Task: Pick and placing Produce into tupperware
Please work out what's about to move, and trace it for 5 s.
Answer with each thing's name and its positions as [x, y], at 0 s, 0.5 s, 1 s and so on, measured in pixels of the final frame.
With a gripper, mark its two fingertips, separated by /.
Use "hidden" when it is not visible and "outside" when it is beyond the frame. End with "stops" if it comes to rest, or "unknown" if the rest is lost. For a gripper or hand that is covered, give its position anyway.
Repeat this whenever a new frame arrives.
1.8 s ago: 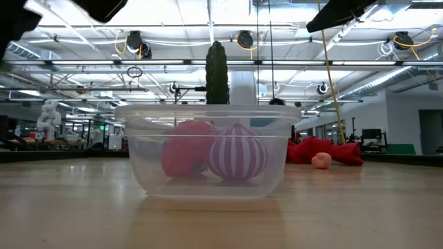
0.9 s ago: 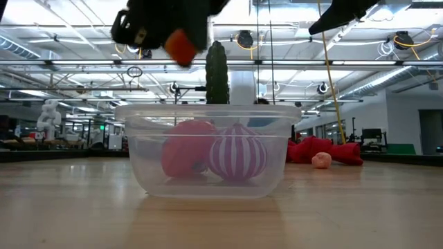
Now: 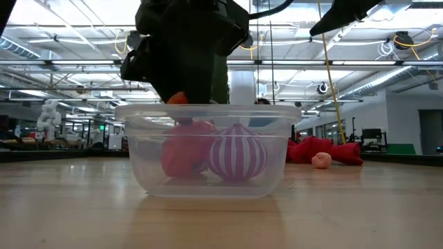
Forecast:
orange toy carrot with green top: [183, 107] [187, 120] [189, 129] [203, 167] stops
robot's left gripper: [188, 123]/[201, 113] [189, 132]/[202, 124] [189, 132]/[205, 123] [191, 107]/[209, 92] [128, 16]/[137, 8] [52, 53]/[61, 51] [43, 61]/[51, 61] [41, 61]/[48, 61] [44, 61]/[51, 61] stops
robot's right gripper: [310, 34]/[311, 35] [310, 34]/[311, 35] [310, 34]/[311, 35] [310, 34]/[311, 35] [310, 35]/[310, 36] [299, 37]/[296, 43] [286, 74]/[280, 78] [265, 92]/[263, 95] [268, 129]/[267, 130] [270, 136]/[265, 137] [264, 135]/[260, 136]

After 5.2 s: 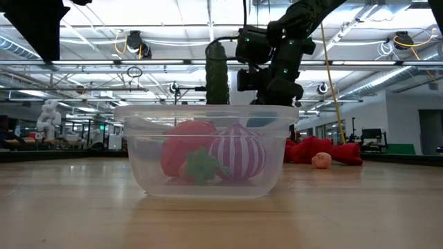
robot's right gripper: [264, 138]/[260, 139] [263, 136]/[259, 137] [261, 136]/[256, 136] [270, 139]/[265, 139] [266, 145]/[262, 146] [264, 151]/[259, 151] [265, 151]/[261, 151] [270, 157]/[266, 156] [266, 160]/[262, 159] [267, 168]/[262, 166] [266, 164]/[262, 162]

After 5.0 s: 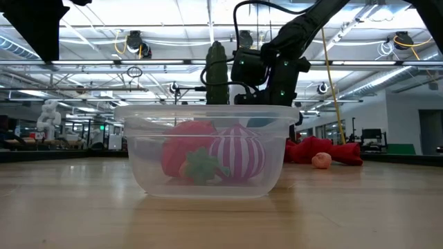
small red pepper: hidden hidden hidden [237, 78] [231, 89] [228, 99] [238, 111] [238, 115] [230, 128] hidden hidden
robot's right gripper: [266, 164]/[262, 162] [266, 163]/[263, 162] [268, 147]/[265, 145] [245, 95]/[240, 95] [234, 96]/[228, 97] [229, 103]/[223, 106] [241, 111]/[234, 114] [240, 121]/[234, 122] [240, 120]/[232, 122] [243, 119]/[231, 120] [291, 65]/[276, 74]

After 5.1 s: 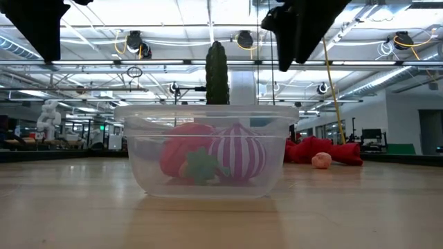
small peeled orange: [321, 160] [321, 160] [321, 160] [321, 160] [321, 160] [321, 160] [315, 152] [286, 107] [248, 69] [228, 93] [226, 108]
robot's right gripper: [301, 64]/[286, 71] [332, 130]/[317, 125] [329, 140]/[315, 134] [332, 150]/[317, 143] [334, 167]/[319, 159] [331, 167]/[318, 160] [331, 165]/[322, 160] [310, 137]/[302, 134] [260, 75]/[252, 77] [245, 107]/[234, 106] [244, 127]/[235, 125]

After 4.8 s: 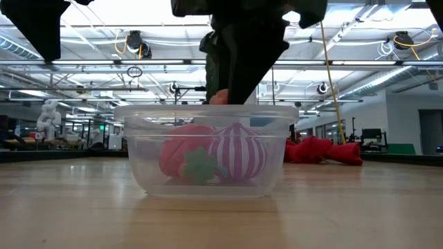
small peeled orange: [225, 103] [228, 119] [229, 128] [229, 128] [229, 128] hidden hidden hidden hidden hidden hidden
robot's left gripper: [50, 61]/[55, 59] [52, 61]/[58, 59] [54, 61]/[59, 59] [54, 61]/[59, 59] [54, 61]/[60, 59] [54, 61]/[60, 59] [55, 61]/[60, 59] [55, 61]/[61, 58] [57, 61]/[62, 58] [60, 60]/[64, 57] [62, 60]/[67, 55]
robot's right gripper: [237, 111]/[229, 110] [246, 132]/[237, 129] [245, 132]/[235, 129] [245, 132]/[235, 129] [246, 132]/[235, 129] [247, 132]/[234, 129] [251, 128]/[229, 123] [307, 63]/[290, 70] [405, 76]/[392, 77] outside outside

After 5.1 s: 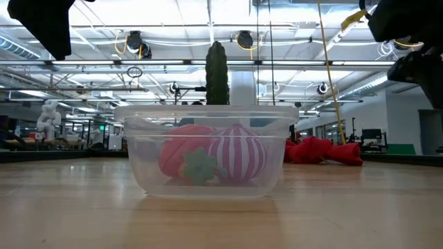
robot's left gripper: [62, 60]/[67, 55] [65, 58]/[71, 52] [65, 57]/[71, 49] [65, 57]/[71, 50] [70, 55]/[77, 46] stops

